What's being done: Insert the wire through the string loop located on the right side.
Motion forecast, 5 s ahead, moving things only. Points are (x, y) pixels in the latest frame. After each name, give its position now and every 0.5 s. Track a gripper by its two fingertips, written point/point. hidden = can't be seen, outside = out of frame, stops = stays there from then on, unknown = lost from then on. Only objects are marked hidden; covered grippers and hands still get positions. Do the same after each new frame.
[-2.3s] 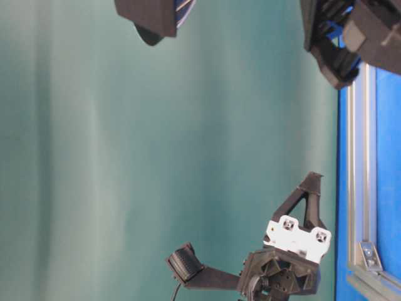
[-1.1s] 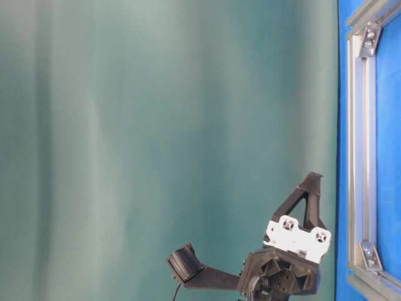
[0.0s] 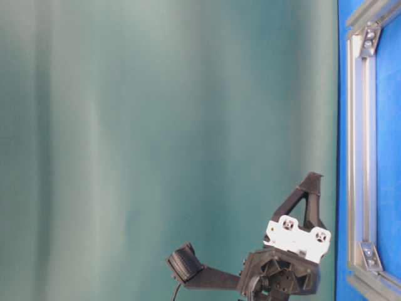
left gripper: (318, 174)/(315, 172) (318, 174)/(315, 172) (318, 174)/(315, 172) (318, 174)/(315, 172) (318, 174)/(315, 172) (317, 173)/(313, 172) (323, 171)/(319, 169) (361, 163)/(356, 161) (391, 158)/(386, 156) (388, 112)/(383, 110) (375, 27)/(370, 26)

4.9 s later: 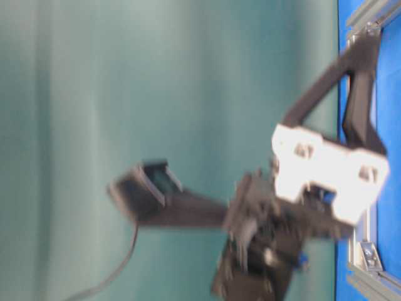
left gripper: (375, 34)/(370, 33) (376, 9)/(370, 9) (376, 0)/(370, 0) outside outside outside outside outside outside outside outside

